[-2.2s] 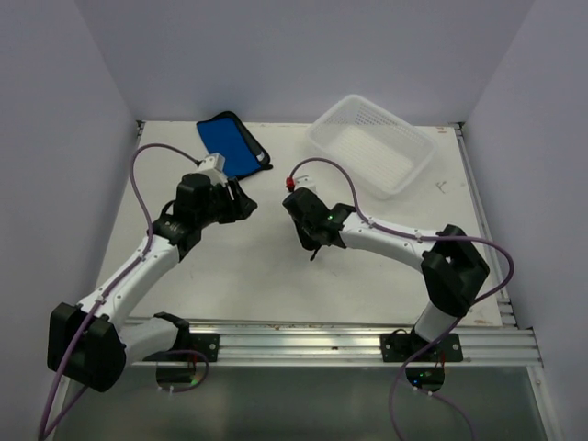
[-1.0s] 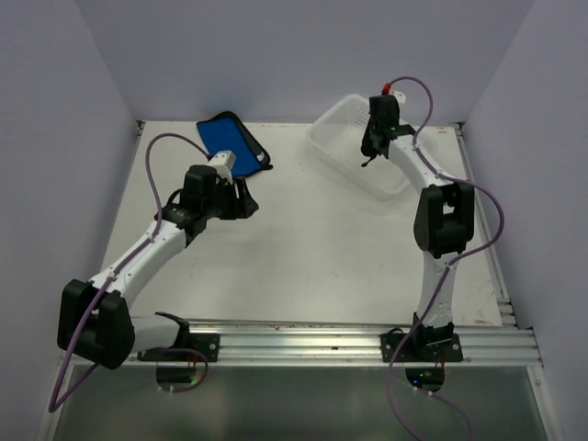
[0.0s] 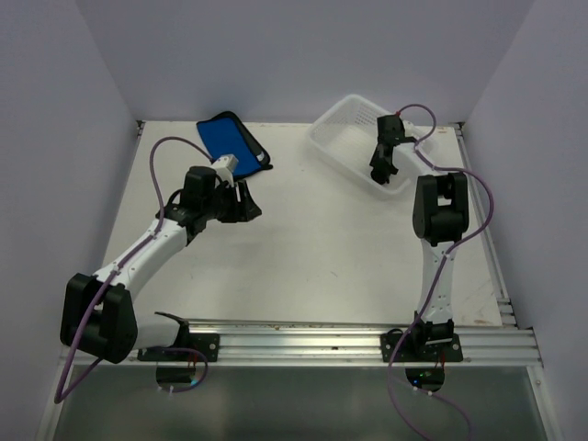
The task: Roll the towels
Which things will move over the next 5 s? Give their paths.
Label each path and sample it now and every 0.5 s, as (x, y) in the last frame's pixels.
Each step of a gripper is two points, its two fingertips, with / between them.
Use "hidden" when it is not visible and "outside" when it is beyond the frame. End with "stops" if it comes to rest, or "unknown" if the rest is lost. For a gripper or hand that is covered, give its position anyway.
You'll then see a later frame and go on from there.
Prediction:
blue and grey towel: (232, 146) (232, 146) (232, 146) (232, 146) (232, 146) (232, 146) (232, 146) (232, 146) (232, 146) (237, 151) (279, 159)
robot's left gripper: (245, 212)/(260, 212) (246, 212)/(261, 212) (246, 212)/(261, 212) (243, 212)/(263, 212) (242, 211)/(262, 211) (213, 202)/(236, 198) (210, 205)/(232, 200) (212, 206)/(234, 201) (214, 206)/(236, 202) (216, 207)/(238, 203) (209, 201)/(231, 197)
robot's right gripper: (379, 168)/(389, 171) (376, 168)/(393, 173) (376, 168)/(395, 173) (376, 156)/(399, 163) (376, 140)/(400, 147) (284, 139)/(300, 138) (247, 187)/(264, 182) (245, 176)/(262, 176) (251, 167)/(259, 171) (261, 172)/(261, 172) (274, 135)/(274, 135)

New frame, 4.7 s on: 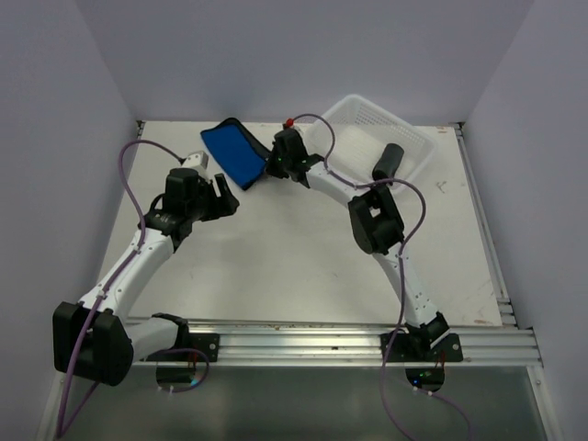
blue and grey towel: (239, 152) (292, 177) (331, 220) (374, 232) (311, 253) (301, 258) (301, 258) (301, 258) (301, 258) (302, 257) (293, 243)
robot's left gripper: (216, 207)/(237, 203) (206, 199)/(228, 194) (206, 197)/(229, 193) (212, 195)/(234, 193) (211, 195)/(234, 192) (212, 198)/(234, 194) (219, 246)/(240, 237) (225, 259)/(242, 249) (238, 248)/(238, 248) (241, 244)/(241, 244) (239, 223)/(239, 223)
robot's right gripper: (264, 169)/(264, 169) (280, 143)/(280, 143) (337, 188)/(337, 188) (354, 191)/(354, 191) (267, 239)/(268, 239) (263, 238)/(276, 235) (310, 243)/(323, 241) (321, 243)/(332, 242) (339, 265)/(350, 266) (337, 273)/(342, 274) (333, 251)/(333, 251)

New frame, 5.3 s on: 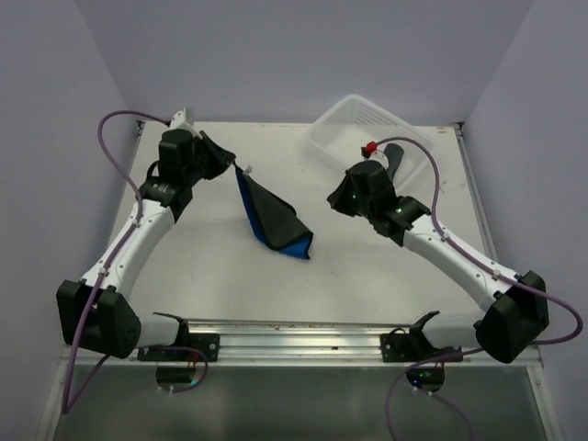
blue and grey towel: (274, 218) (250, 213) (261, 234) (258, 252) (258, 252) (265, 246) (297, 213) (305, 191) (303, 256) stops
robot's left gripper: (233, 156)/(233, 156) (232, 207)/(232, 207) (243, 199)/(243, 199) (234, 259)/(234, 259) (234, 258)/(234, 258) (232, 256)/(232, 256) (241, 188)/(241, 188) (233, 160)/(233, 160) (232, 254)/(232, 254) stops
robot's right gripper: (330, 198)/(330, 198) (321, 235)/(325, 236) (297, 215)/(307, 216) (284, 252)/(294, 253) (277, 249)/(286, 250) (289, 245)/(289, 245) (333, 200)/(333, 200) (344, 179)/(344, 179) (343, 258)/(351, 261) (333, 257)/(340, 259) (331, 266)/(338, 268)

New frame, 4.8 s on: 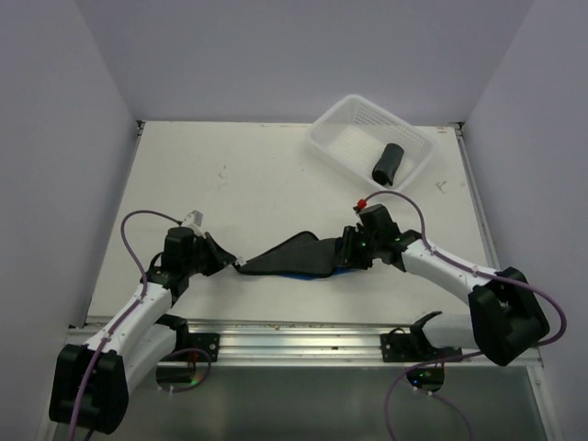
blue and grey towel: (304, 257) (303, 257) (297, 228) (290, 199) (290, 204) (295, 223) (300, 237) (300, 231) stops
robot's left gripper: (234, 258)/(234, 258) (234, 257)/(234, 257) (235, 255)/(235, 255) (233, 175)/(233, 175) (227, 238)/(227, 238) (228, 260)/(228, 260) (236, 231)/(236, 231) (242, 204)/(242, 204) (251, 202)/(251, 202) (244, 205)/(257, 197) (251, 205)/(263, 200)
robot's right gripper: (332, 264)/(340, 266) (332, 267)/(334, 268) (329, 250)/(329, 250) (327, 186)/(327, 186) (349, 254)/(349, 254) (354, 274)/(354, 274) (353, 265)/(353, 265) (353, 234)/(353, 234) (351, 225)/(355, 228) (349, 211)/(356, 217) (351, 221)/(359, 225)

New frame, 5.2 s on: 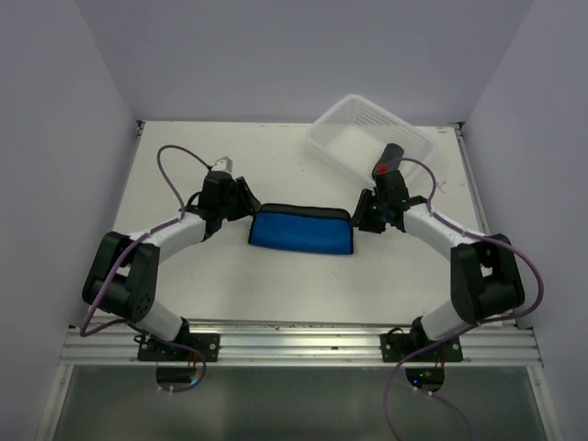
robot's left gripper: (247, 208)/(259, 204) (248, 218)/(253, 216) (250, 220)/(251, 219) (251, 219)/(251, 219) (251, 214)/(251, 214) (248, 214)/(259, 211) (256, 215)/(256, 215) (255, 209)/(255, 209) (256, 200)/(256, 200) (249, 203)/(262, 199) (252, 207)/(262, 204)
robot's right gripper: (350, 224)/(359, 228) (349, 225)/(354, 226) (350, 226)/(354, 226) (351, 226)/(351, 226) (351, 214)/(351, 214) (350, 213)/(350, 213) (350, 214)/(350, 214) (352, 208)/(352, 208) (353, 205)/(353, 205) (345, 200)/(356, 202) (353, 219)/(364, 221)

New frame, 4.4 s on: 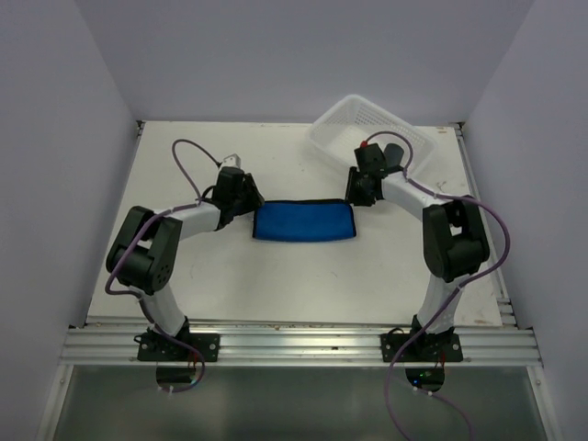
blue and grey towel: (304, 220) (304, 220) (304, 220) (304, 220) (304, 220) (305, 220) (305, 220) (303, 222) (302, 223) (304, 229) (306, 237)
robot's left gripper: (250, 204)/(263, 200) (247, 199)/(258, 195) (262, 225)/(268, 224) (262, 230)/(264, 230) (262, 230)/(264, 230) (262, 230)/(263, 230) (262, 231)/(263, 231) (260, 233)/(261, 233) (258, 235)/(259, 235) (257, 236)/(259, 236) (259, 250)/(260, 250)
robot's right gripper: (347, 202)/(355, 203) (352, 209)/(363, 211) (354, 233)/(362, 234) (337, 226)/(338, 226) (307, 236)/(308, 236) (323, 236)/(325, 236) (334, 233)/(338, 234) (347, 231)/(354, 232) (349, 238)/(359, 240) (348, 234)/(349, 234) (362, 246)/(362, 246)

